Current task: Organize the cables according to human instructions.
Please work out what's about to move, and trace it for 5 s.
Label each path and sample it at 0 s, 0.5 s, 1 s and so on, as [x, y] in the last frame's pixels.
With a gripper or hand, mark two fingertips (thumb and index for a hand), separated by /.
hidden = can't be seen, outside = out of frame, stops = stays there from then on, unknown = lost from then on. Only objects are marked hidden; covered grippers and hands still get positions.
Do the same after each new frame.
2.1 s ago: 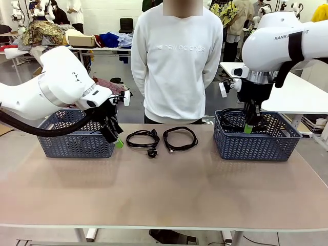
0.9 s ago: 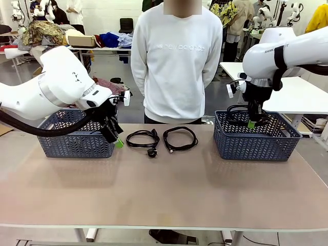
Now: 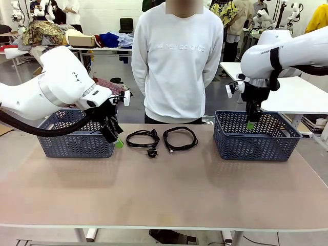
robot's right gripper: [248, 121]/[251, 129] [249, 118]/[252, 128] [249, 118]/[252, 128] [248, 118]/[252, 128] [243, 116]/[241, 124] [237, 122]/[233, 132] [223, 131]/[218, 143] [219, 134]/[213, 147] stops

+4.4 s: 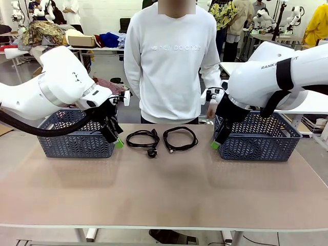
hand on the right: [207, 116]/[210, 119] outside outside outside outside [242, 101]/[250, 110] [243, 102]/[250, 110] [243, 102]/[251, 111] [243, 103]/[250, 111] stops
robot's right gripper: [219, 134]/[214, 147] [219, 134]/[214, 147] [219, 134]/[214, 147] [218, 134]/[212, 146] [206, 127]/[194, 135] [195, 123]/[180, 128] [192, 123]/[177, 127] [192, 123]/[177, 127] [187, 129]/[170, 131] [181, 133]/[164, 135] [180, 134]/[163, 137]

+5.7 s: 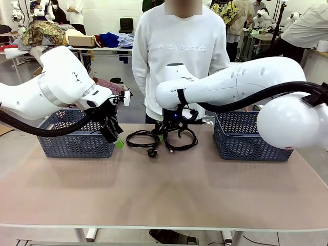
coiled black cable with silver connector: [180, 139] [180, 139] [180, 139] [180, 139] [180, 139] [181, 139] [182, 139] [185, 138] [186, 135] [188, 126] [191, 115]
robot's right gripper: [180, 138]/[163, 141] [179, 138]/[162, 141] [180, 138]/[163, 140] [181, 137]/[163, 140] [181, 137]/[163, 141] [179, 140]/[165, 142] [174, 141]/[168, 142] [171, 142]/[170, 142] [173, 139]/[171, 139] [172, 129]/[169, 130] [182, 119]/[181, 120]

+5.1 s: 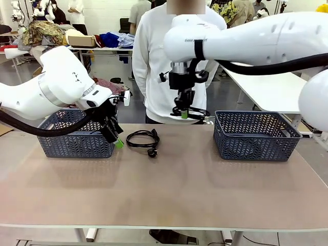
coiled black cable with silver connector: [191, 113] [210, 101] [217, 103] [216, 103] [224, 102] [230, 107] [237, 112] [243, 117] [243, 124] [243, 132] [243, 138]
robot's right gripper: [187, 116]/[186, 117] [210, 107]/[210, 108] [218, 108]/[217, 110] [216, 109]/[216, 110] [224, 108]/[224, 109] [238, 116]/[238, 118] [244, 119]/[244, 121] [245, 124]/[245, 126] [246, 127]/[246, 130] [247, 122]/[248, 132] [249, 114]/[249, 126]

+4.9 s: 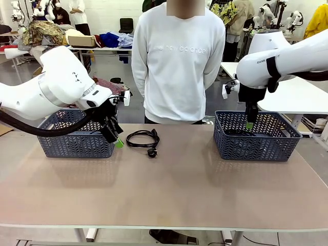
robot's right gripper: [248, 116]/[249, 128] [249, 113]/[249, 125] [249, 113]/[249, 125] [242, 107]/[238, 119] [232, 115]/[225, 127] [219, 131]/[212, 144] [217, 134]/[210, 147] stops

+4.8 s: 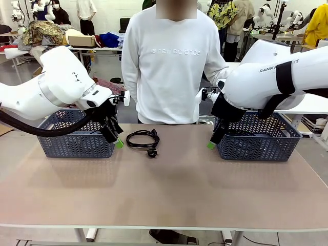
robot's right gripper: [217, 134]/[210, 147] [209, 124]/[209, 140] [192, 121]/[202, 134] [184, 122]/[196, 134] [184, 122]/[196, 134] [180, 125]/[195, 137] [168, 129]/[186, 137] [159, 131]/[177, 138] [160, 131]/[177, 138] [159, 133]/[176, 141] [152, 136]/[168, 143]

